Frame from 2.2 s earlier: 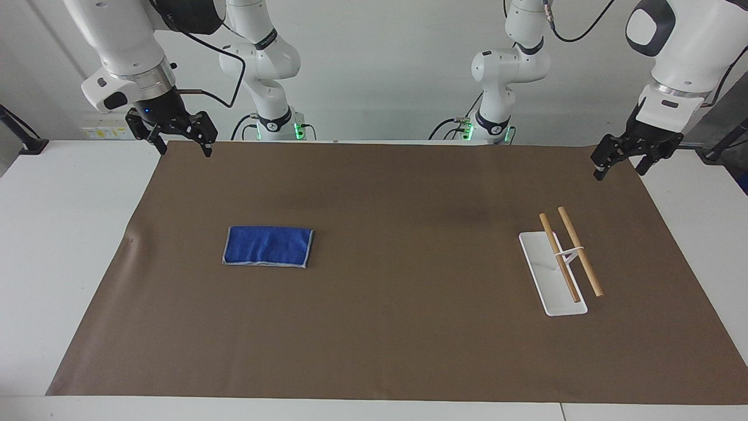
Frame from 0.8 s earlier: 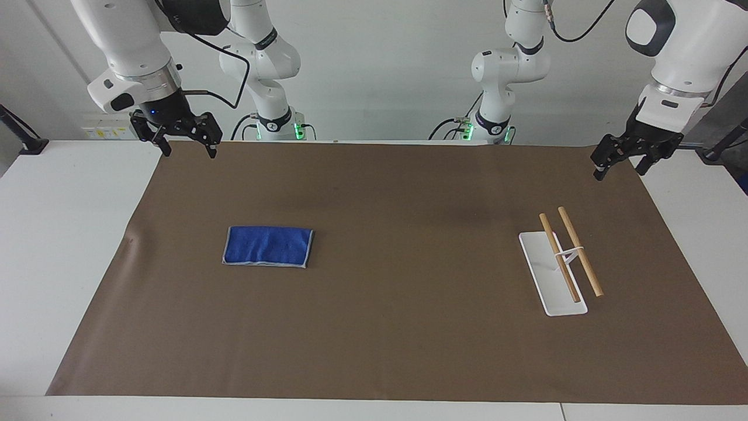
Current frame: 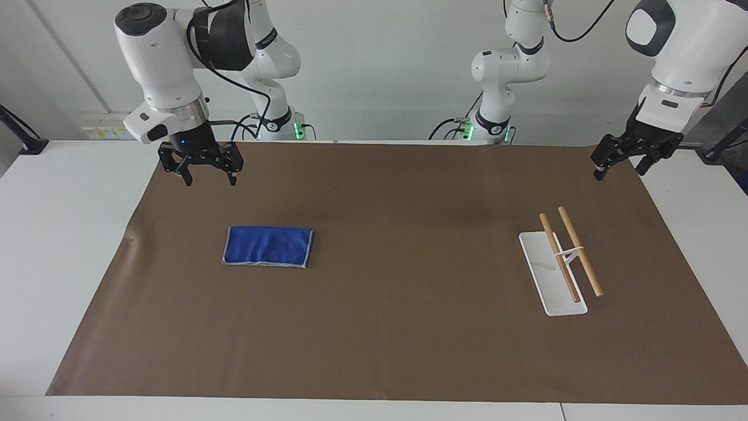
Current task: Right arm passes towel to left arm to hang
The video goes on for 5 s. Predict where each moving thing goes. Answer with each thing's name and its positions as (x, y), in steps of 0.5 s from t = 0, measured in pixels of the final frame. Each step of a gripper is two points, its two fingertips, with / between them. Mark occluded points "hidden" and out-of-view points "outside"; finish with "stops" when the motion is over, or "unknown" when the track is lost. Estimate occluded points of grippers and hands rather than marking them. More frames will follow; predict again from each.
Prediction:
blue towel: (269, 247) (269, 247) (269, 247) (269, 247) (269, 247) (269, 248) (275, 247) (304, 241) (337, 242) (414, 236) (434, 233)
robot's right gripper: (191, 182)/(232, 181) (215, 229)/(251, 228) (238, 251)/(270, 250) (244, 252)/(274, 250) (249, 252)/(270, 251) (256, 249)/(259, 249) (263, 241)/(266, 241) (292, 238)/(294, 238) (342, 236)/(343, 236) (405, 230)/(406, 231) (415, 228)/(416, 228)

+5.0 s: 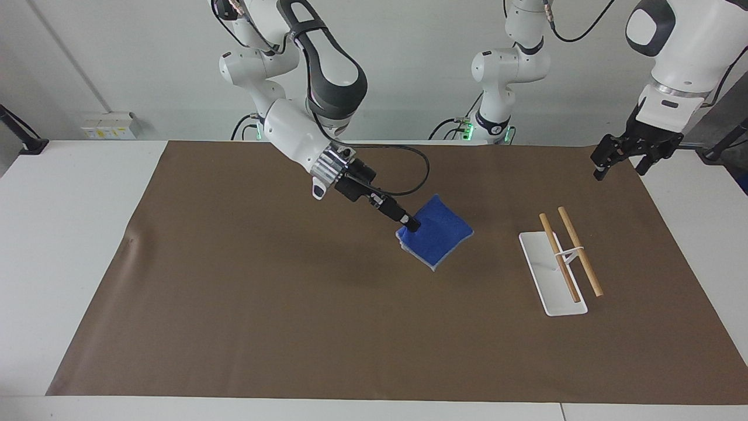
blue towel: (435, 233) (436, 231) (439, 229) (439, 228) (439, 228) (439, 228) (439, 228) (437, 229) (439, 231) (468, 246) (526, 263)
robot's left gripper: (601, 177)/(640, 172) (594, 175)/(632, 170) (555, 182)/(583, 167) (530, 201)/(535, 180) (506, 210)/(496, 191) (481, 229)/(471, 211) (472, 239)/(463, 222) (466, 235)/(465, 233) (470, 237)/(470, 236) (490, 247)/(490, 246) (547, 261)/(547, 261)
robot's right gripper: (415, 228)/(415, 229) (417, 228)/(418, 229) (421, 225)/(421, 226) (421, 225)/(422, 226) (421, 225)/(422, 226) (423, 224)/(423, 225) (422, 225)/(422, 226) (421, 225)/(422, 226) (419, 226)/(420, 228) (371, 244)/(385, 249) (277, 267)/(309, 268)

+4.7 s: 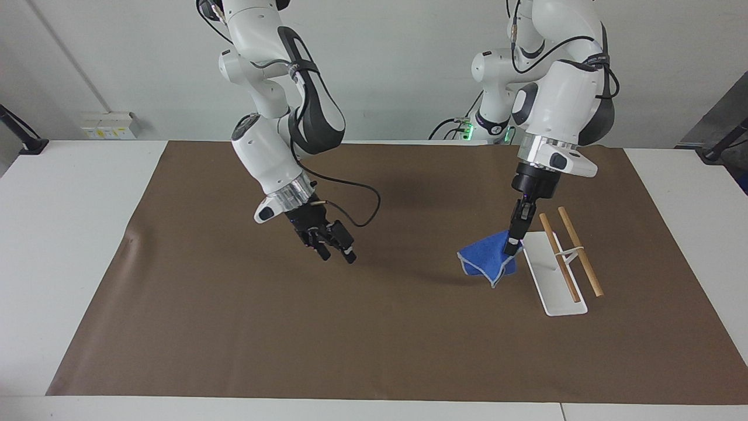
blue towel: (489, 257) (555, 267) (585, 270) (593, 271) (583, 268) (576, 268) (570, 270) stops
robot's left gripper: (509, 252)/(509, 252) (578, 264)/(578, 263) (632, 262)/(632, 261) (645, 251)/(645, 250) (624, 242)/(623, 242) (602, 244)/(602, 244) (592, 243)/(592, 242) (589, 244)/(591, 239) (600, 245)/(612, 231) (624, 248)/(634, 233) (614, 223)/(633, 207)
robot's right gripper: (328, 259)/(352, 261) (253, 257)/(288, 259) (210, 205)/(247, 211) (177, 162)/(215, 170) (176, 162)/(217, 167) (176, 162)/(217, 166) (175, 155)/(216, 159) stops

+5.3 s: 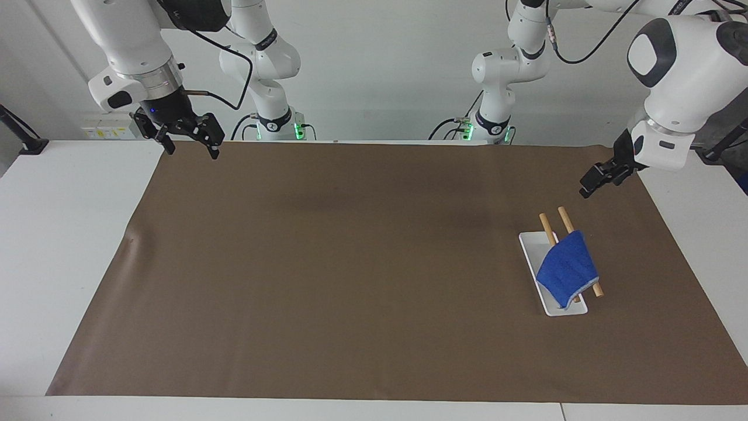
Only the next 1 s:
robot's left gripper: (587, 196)/(615, 184) (590, 163)/(623, 152) (593, 161)/(631, 156)

